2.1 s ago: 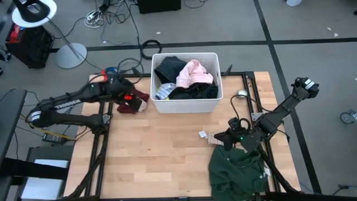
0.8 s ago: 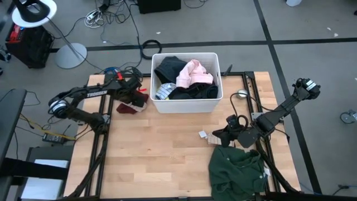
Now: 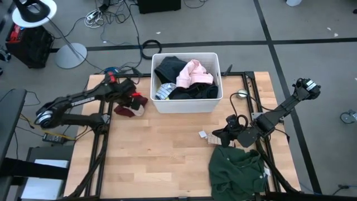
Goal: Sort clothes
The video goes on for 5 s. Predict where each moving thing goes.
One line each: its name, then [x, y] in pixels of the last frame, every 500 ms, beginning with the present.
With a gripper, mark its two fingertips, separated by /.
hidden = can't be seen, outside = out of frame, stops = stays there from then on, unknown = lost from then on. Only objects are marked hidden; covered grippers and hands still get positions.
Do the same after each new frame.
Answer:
maroon cloth: [130, 106] [128, 107] [128, 107] [128, 107] [128, 106] [127, 105] [130, 102] [134, 99] [135, 107] stops
beige patterned sock: [135, 108] [141, 104] [142, 104] [141, 103] [140, 103] [138, 103] [138, 96] [138, 89] [145, 101] [147, 104] [147, 104]
robot's left gripper: [131, 103]/[131, 103] [135, 98]/[137, 98] [133, 93]/[139, 96] [133, 100]/[139, 103] [136, 103]/[138, 104] [135, 101]/[135, 101] [133, 88]/[133, 88] [132, 87]/[132, 88] [131, 87]/[134, 88] [135, 91]/[138, 92] [138, 93]/[141, 95]

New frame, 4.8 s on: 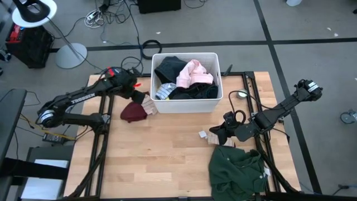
beige patterned sock: [147, 104] [147, 104] [147, 103] [144, 90] [139, 68] [147, 76] [155, 83] [161, 89] stops
robot's left gripper: [136, 94]/[139, 95] [139, 93]/[142, 95] [139, 93]/[140, 95] [139, 76]/[139, 76] [143, 53]/[143, 53] [154, 59]/[154, 59] [160, 70]/[161, 72] [152, 75]/[153, 78] [138, 88]/[140, 90] [137, 101]/[140, 104] [136, 108]/[139, 110]
robot's right gripper: [210, 130]/[210, 129] [208, 125]/[209, 124] [207, 119]/[208, 118] [207, 119]/[208, 118] [207, 121]/[208, 120] stops

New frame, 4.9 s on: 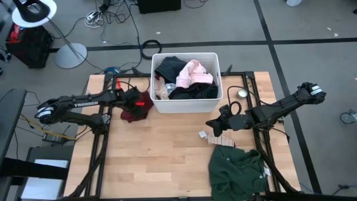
maroon cloth: [137, 108] [137, 108] [139, 107] [141, 98] [143, 78] [165, 75] [169, 83] [168, 88] [168, 89] stops
robot's left gripper: [136, 107]/[139, 109] [137, 112]/[141, 113] [141, 111]/[141, 111] [141, 88]/[141, 88] [143, 64]/[143, 64] [165, 55]/[165, 55] [160, 68]/[160, 68] [169, 87]/[169, 87] [168, 84]/[168, 84] [171, 93]/[171, 93] [168, 91]/[169, 95]
robot's right gripper: [206, 123]/[207, 123] [206, 123]/[207, 123] [206, 123]/[207, 123] [206, 124]/[207, 123] [207, 124]/[207, 123] [206, 121]/[207, 120] [206, 118]/[207, 117] [206, 114]/[207, 114] stops

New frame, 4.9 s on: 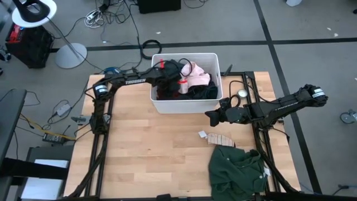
robot's left gripper: [170, 93]/[170, 96] [167, 82]/[168, 86] [159, 79]/[160, 83] [140, 95]/[141, 99] [135, 107]/[136, 111] [136, 111]/[136, 115] [145, 117]/[144, 121] [146, 111]/[146, 115] [145, 113]/[145, 117] [144, 120]/[144, 124] [144, 120]/[144, 124]
robot's right gripper: [205, 113]/[206, 113] [205, 116]/[206, 115] [206, 124]/[206, 124] [208, 127]/[208, 127] [209, 131]/[209, 130] [213, 147]/[213, 147] [213, 147]/[213, 147] [217, 143]/[217, 143] [218, 140]/[220, 138] [210, 142]/[212, 137] [213, 138]/[214, 138]

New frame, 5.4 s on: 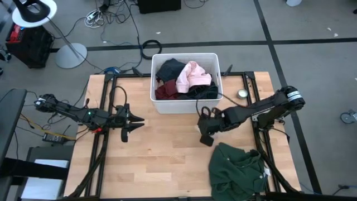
beige striped sock with tag: [211, 130] [200, 94] [203, 83] [202, 89] stops
green shirt: [237, 173] [237, 173] [237, 173] [237, 173] [237, 173] [237, 173] [237, 173] [237, 173] [237, 173] [232, 169] [217, 155]
robot's right gripper: [204, 129]/[204, 129] [189, 89]/[189, 89] [196, 77]/[196, 77] [200, 93]/[201, 92] [195, 81]/[198, 78] [205, 107]/[209, 103] [219, 136]/[224, 133] [230, 171]/[240, 162] [236, 180]/[242, 169] [230, 169]/[231, 166] [218, 156]/[219, 155]

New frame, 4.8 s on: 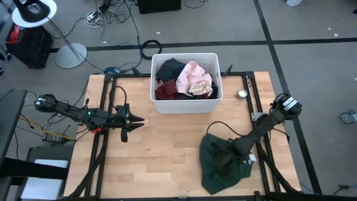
green shirt: [224, 163] [207, 142] [195, 116] [184, 90] [172, 65] [174, 69] [175, 74] [178, 78] [181, 80] [179, 78] [178, 78]
robot's left gripper: [144, 120]/[144, 124] [144, 120]/[144, 124] [144, 120]/[144, 124] [144, 120]/[144, 124] [144, 120]/[144, 124] [144, 119]/[144, 123] [145, 119]/[144, 124] [145, 112]/[145, 117] [140, 112]/[140, 116] stops
robot's right gripper: [224, 162]/[225, 161] [211, 144]/[211, 143] [193, 110]/[193, 108] [181, 64]/[182, 62] [175, 67]/[176, 66] [179, 81]/[180, 80] [180, 82]/[181, 81] [182, 85]/[183, 84] [185, 88]/[186, 86] [183, 84]/[185, 80] [186, 79]/[191, 72]

